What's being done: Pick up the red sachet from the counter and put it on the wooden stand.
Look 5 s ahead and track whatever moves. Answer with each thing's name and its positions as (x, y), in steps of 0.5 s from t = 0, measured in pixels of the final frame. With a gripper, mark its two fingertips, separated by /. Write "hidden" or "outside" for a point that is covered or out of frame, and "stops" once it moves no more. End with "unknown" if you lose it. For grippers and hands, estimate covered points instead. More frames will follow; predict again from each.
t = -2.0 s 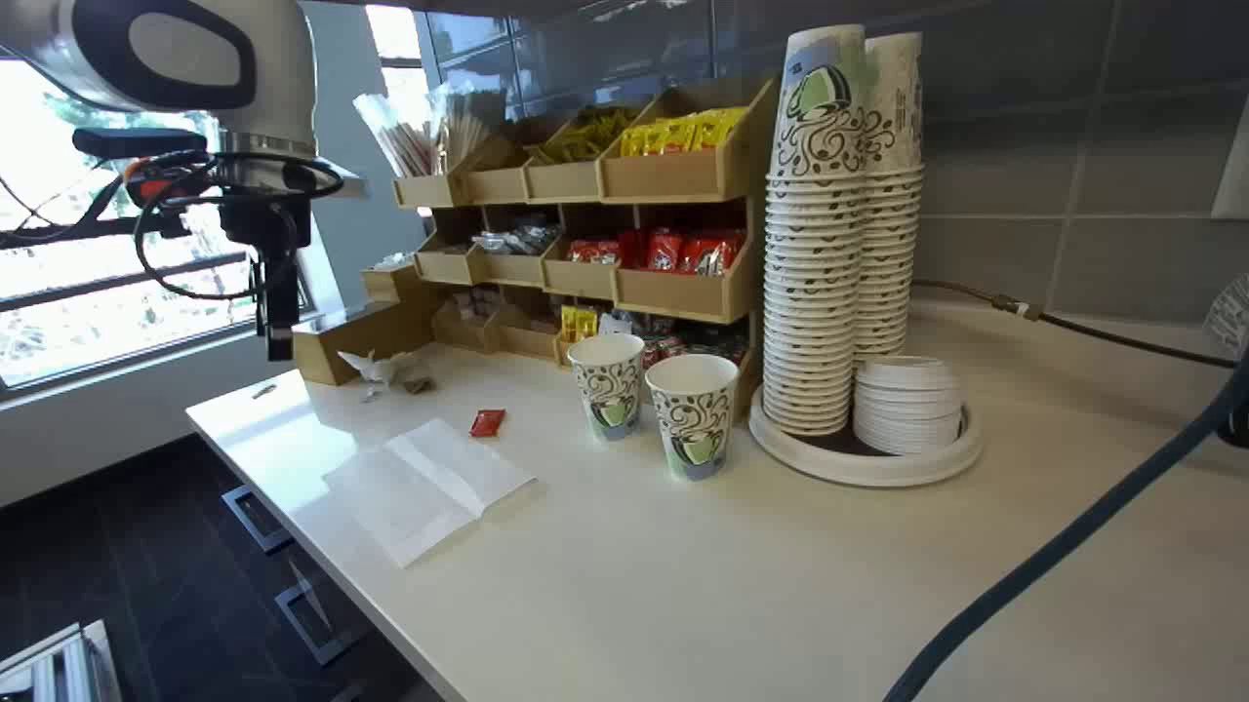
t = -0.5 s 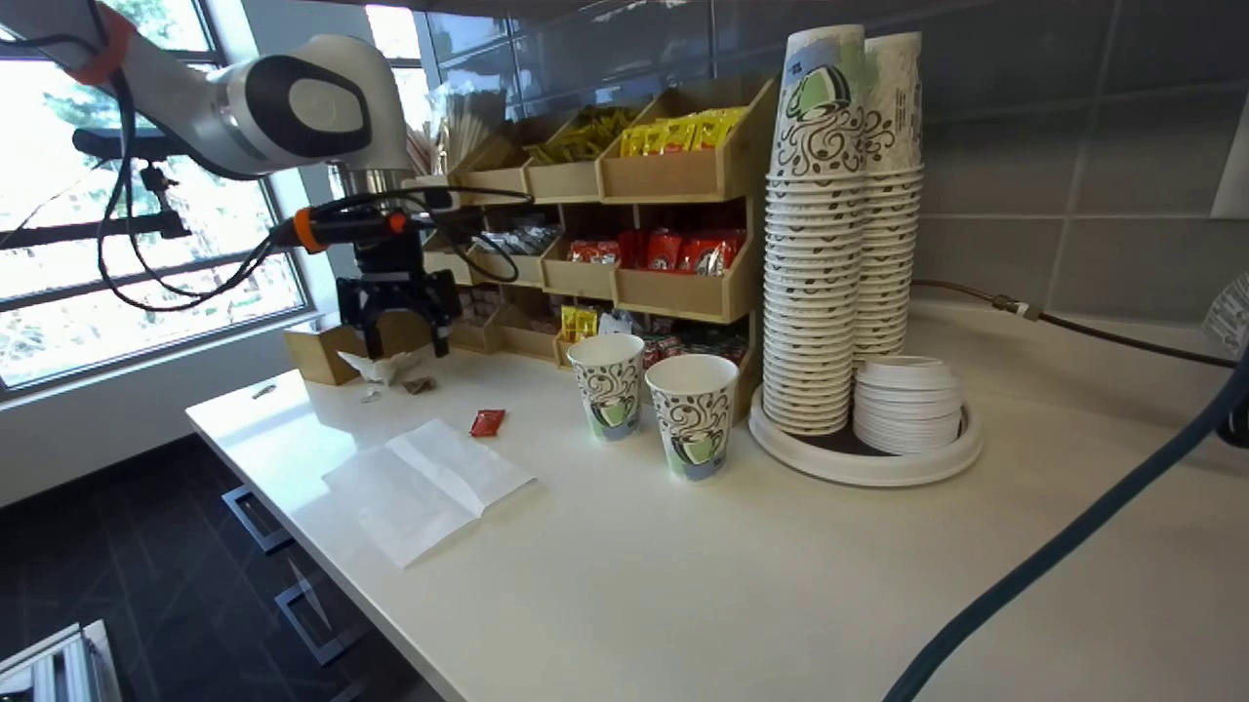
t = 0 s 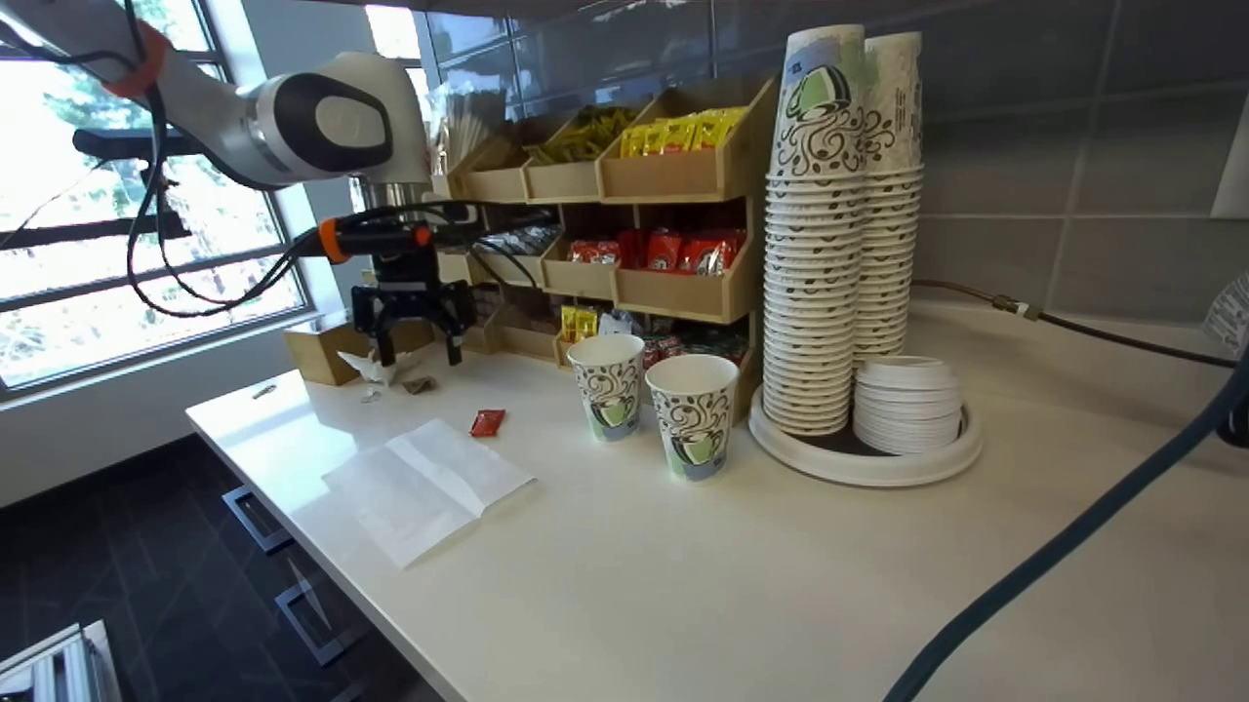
gripper: (455, 365)/(394, 366) (496, 371)/(434, 375) (504, 393)/(456, 396) (518, 404)/(464, 406) (520, 414)/(479, 415) (514, 415)/(496, 415) (519, 414)/(491, 415) (507, 416)/(507, 416) (510, 406)/(509, 406) (526, 403)/(502, 403) (535, 416)/(488, 411)

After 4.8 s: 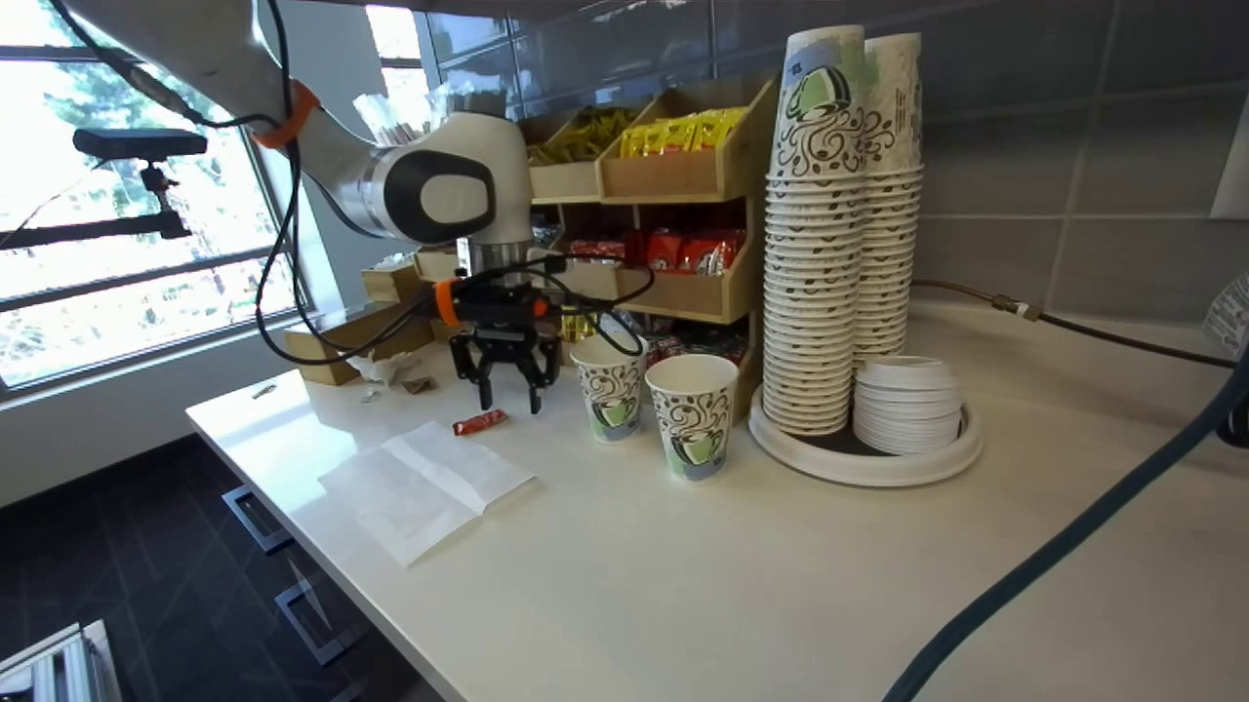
red sachet: (478, 421) (478, 421) (476, 422) (474, 423) (473, 422) (471, 419) (469, 416) (474, 385) (478, 337) (489, 297) (501, 275)
gripper: (534, 413)/(491, 410) (523, 419)/(495, 416) (508, 419)/(507, 419) (510, 416)/(494, 414) (516, 417)/(474, 412) (496, 421)/(487, 420) (488, 411)/(487, 411) (483, 369)/(482, 369) (478, 323)/(477, 323) (486, 272)/(486, 273) (490, 266)/(489, 266)

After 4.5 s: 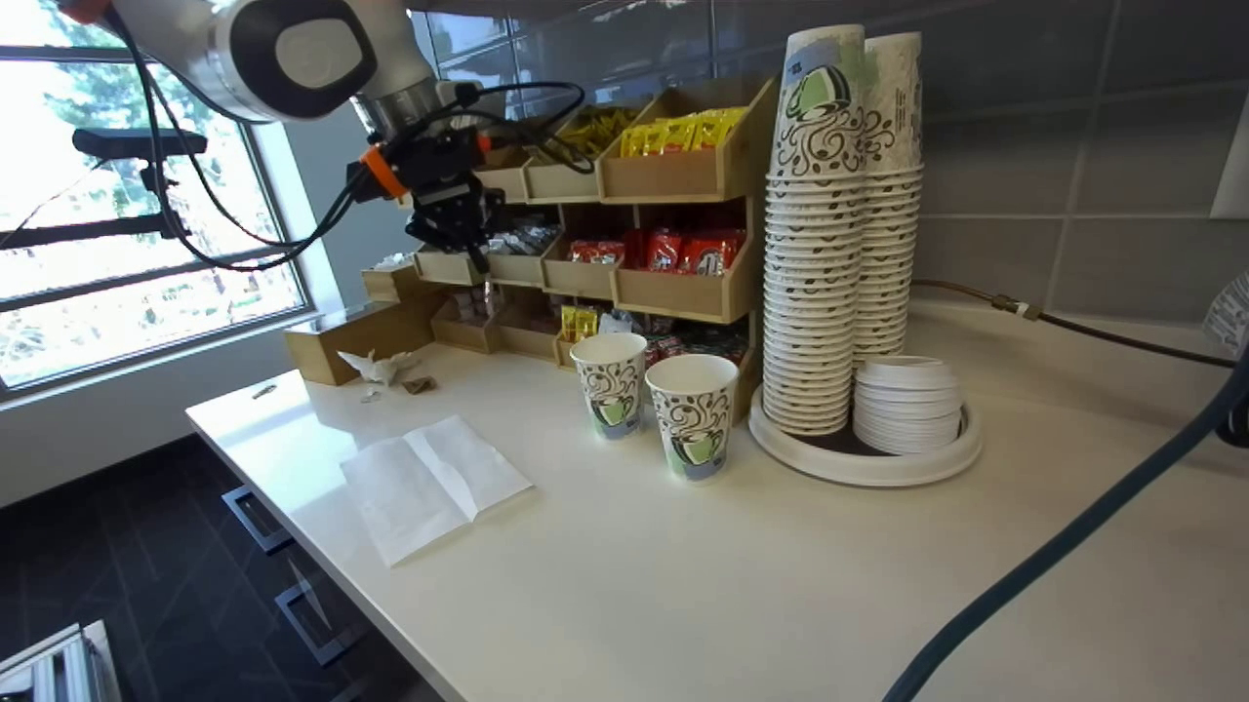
red sachet: (490, 294) (502, 273) (514, 252) (526, 232) (538, 236) (549, 239) (555, 240) (559, 243) stops
gripper: (487, 272)/(486, 272) (491, 264)/(490, 264) (512, 222)/(511, 222) (517, 206)/(516, 206) (526, 218)/(525, 218) (540, 220)/(540, 221) (545, 221)/(545, 221) (547, 222)/(546, 222) (549, 224)/(549, 224) (558, 230)/(547, 245) (569, 232)/(539, 272)

